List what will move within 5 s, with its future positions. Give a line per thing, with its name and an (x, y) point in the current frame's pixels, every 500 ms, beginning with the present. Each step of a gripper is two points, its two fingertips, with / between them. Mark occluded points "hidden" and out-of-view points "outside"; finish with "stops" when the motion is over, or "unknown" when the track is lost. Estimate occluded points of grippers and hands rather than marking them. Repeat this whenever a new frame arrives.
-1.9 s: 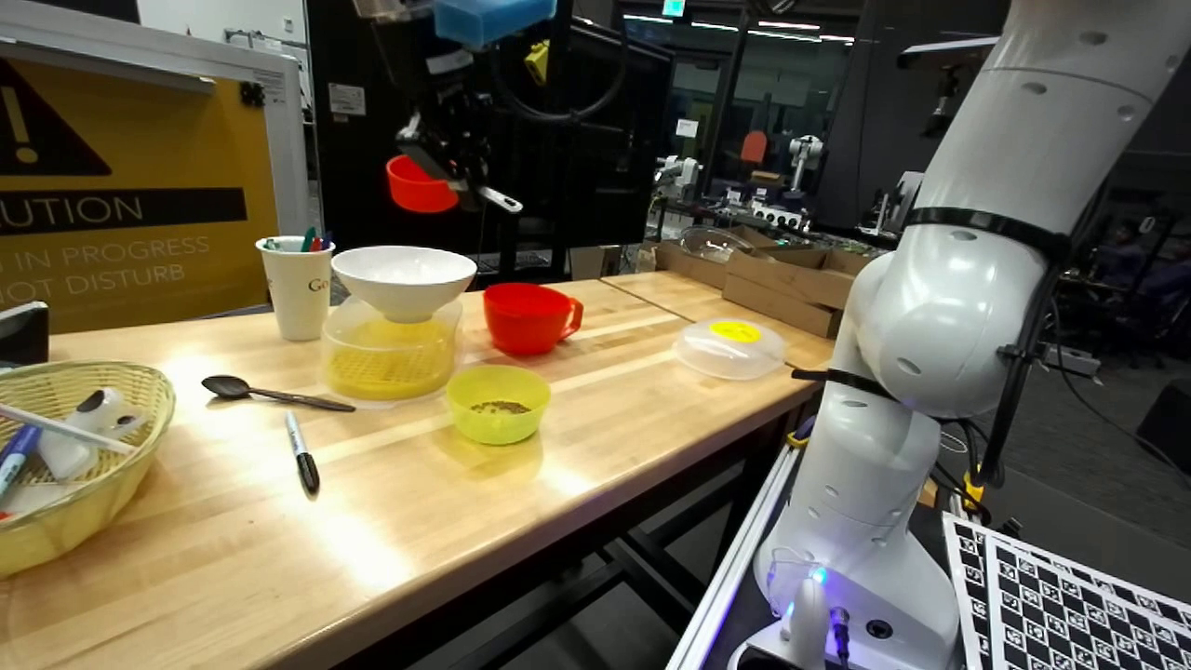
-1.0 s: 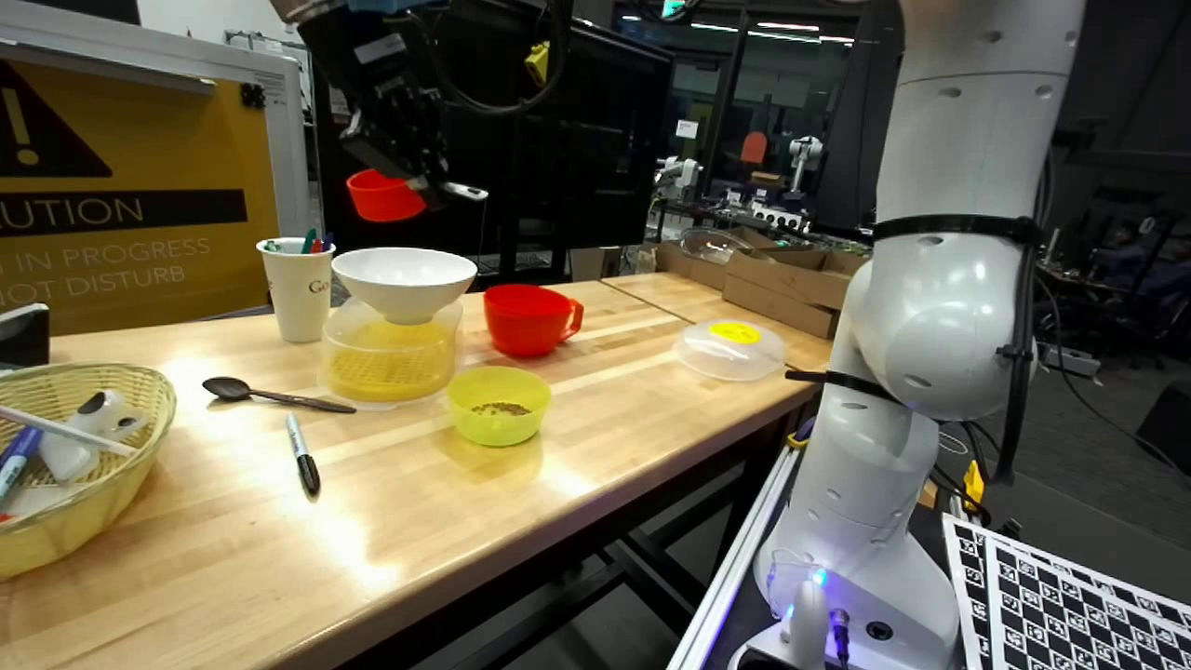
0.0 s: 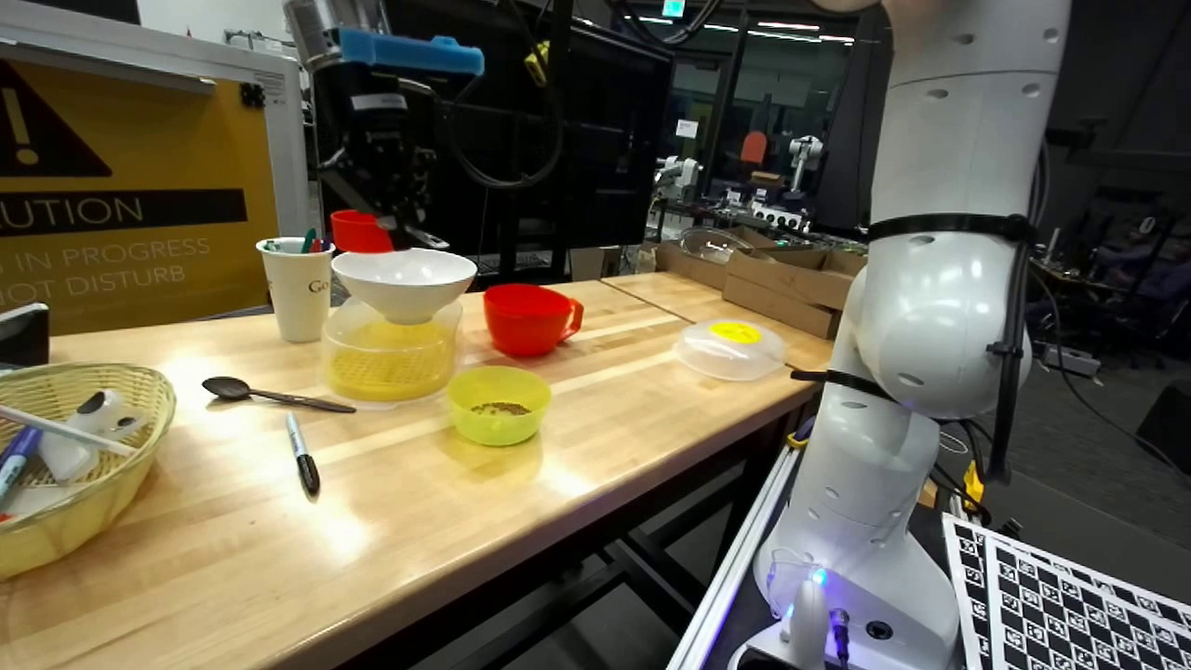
red measuring cup: (368, 233) (400, 244) (423, 250) (434, 240) (450, 223) (463, 224) (445, 234) (439, 235) (441, 230) (443, 224) (438, 220)
gripper: (416, 246)/(405, 249) (440, 261)/(430, 263) (463, 265)/(453, 268) (464, 254)/(455, 257) (483, 236)/(474, 239) (498, 236)/(489, 240) (480, 252)/(471, 256) (483, 249)/(475, 253) (489, 241)/(482, 247) (485, 236)/(477, 242) (478, 234)/(470, 241)

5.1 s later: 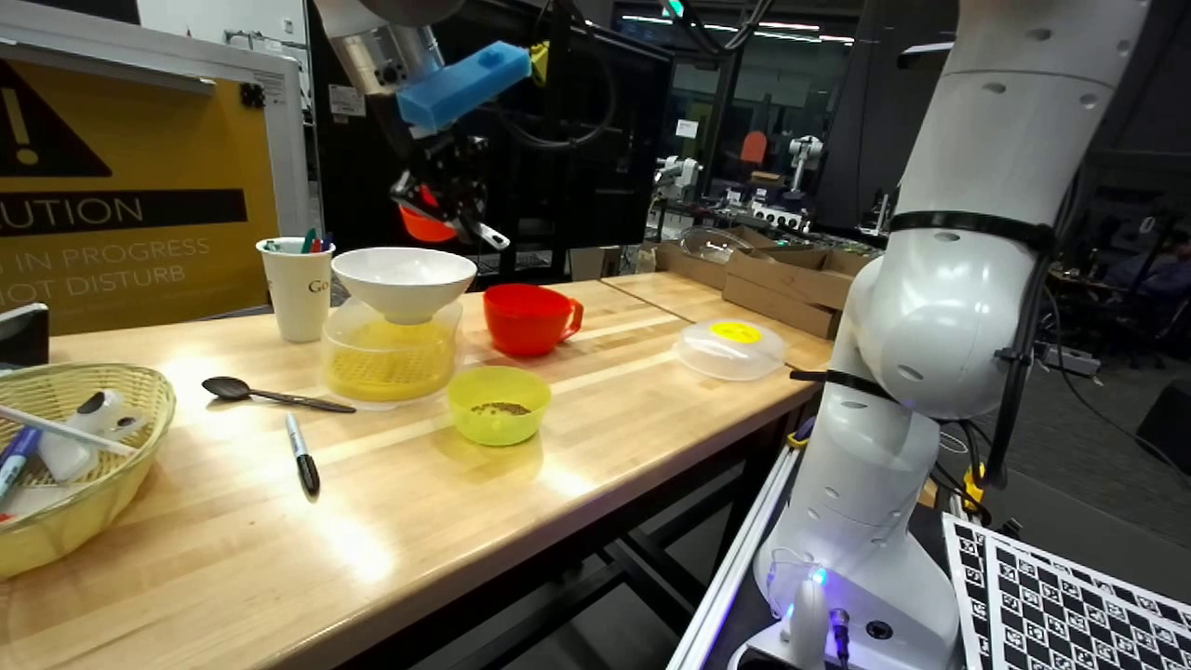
red measuring cup: (437, 220) (434, 221) (431, 216) (429, 210) (426, 207) (422, 210) (421, 210) (417, 222) (419, 229) (422, 235) (419, 243)

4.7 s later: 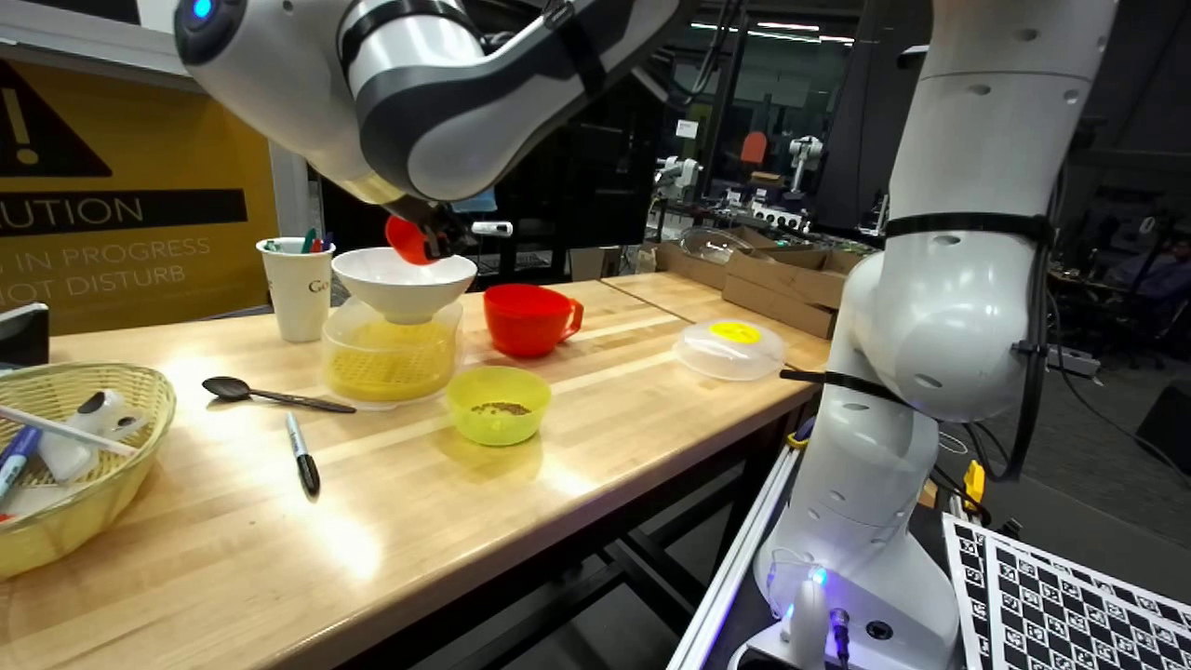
red measuring cup: (422, 236) (418, 246) (413, 255) (414, 257) (422, 260) (426, 264) (431, 268) (427, 267) (386, 249) (320, 241) (254, 233)
gripper: (470, 228)/(471, 238) (459, 237)/(461, 248) (459, 244)/(460, 254) (459, 248)/(459, 258) (468, 252)/(469, 262) (464, 257)/(465, 266) (475, 260)/(474, 269) (476, 265)/(473, 272) (439, 237)/(432, 243) (388, 223)/(376, 229) (288, 223)/(268, 224)

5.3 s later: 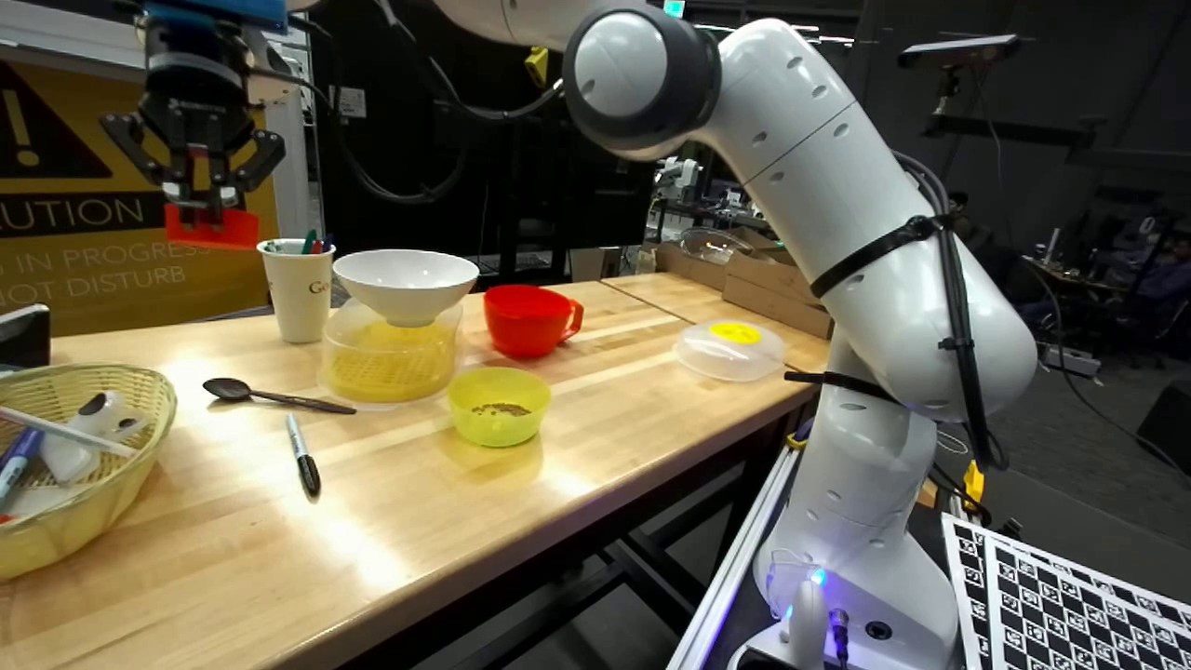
red measuring cup: (210, 227) (213, 213) (215, 199) (220, 186) (247, 180) (285, 178) (333, 182) (373, 190) (399, 209) (411, 222) (419, 233)
gripper: (218, 225)/(197, 224) (200, 225)/(182, 223) (214, 243)/(198, 241) (188, 190)/(173, 185) (193, 164)/(177, 158) (280, 201)/(266, 197) (332, 210)/(319, 206) (358, 200)/(345, 196) (394, 228)/(380, 226) (420, 236)/(406, 235) (442, 248)/(427, 248)

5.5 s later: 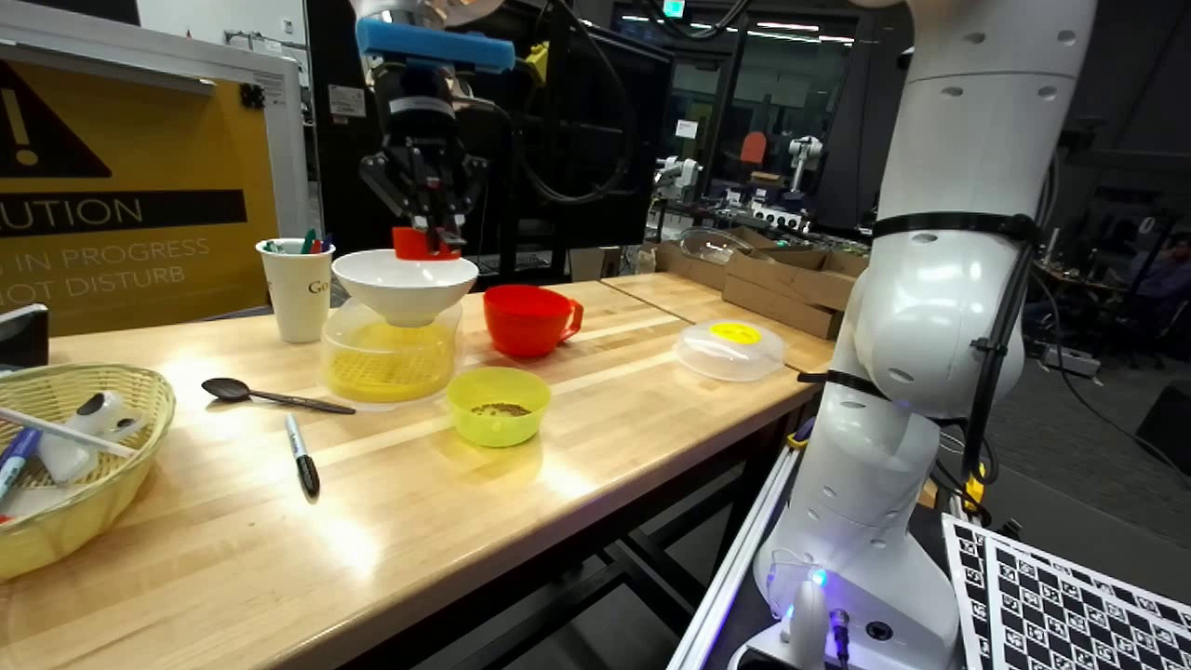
red measuring cup: (426, 244) (424, 256) (423, 268) (421, 270) (415, 270) (409, 272) (406, 274) (404, 276) (401, 279) stops
gripper: (453, 251)/(439, 252) (445, 256)/(430, 257) (447, 270)/(433, 272) (447, 270)/(433, 272) (439, 269)/(425, 271) (431, 269)/(418, 271) (425, 262)/(411, 263) (422, 265)/(408, 266) (421, 280)/(407, 281) stops

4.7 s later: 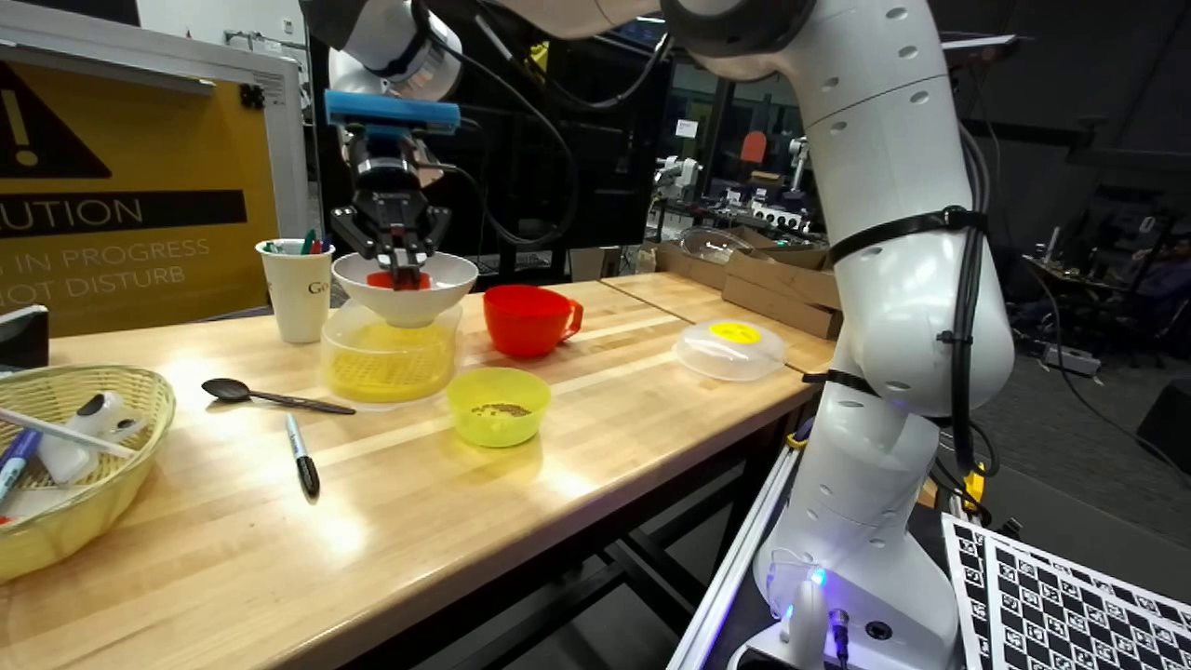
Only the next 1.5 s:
gripper: (416, 284)/(402, 285) (413, 288)/(398, 289) (405, 289)/(390, 289) (387, 287)/(372, 287)

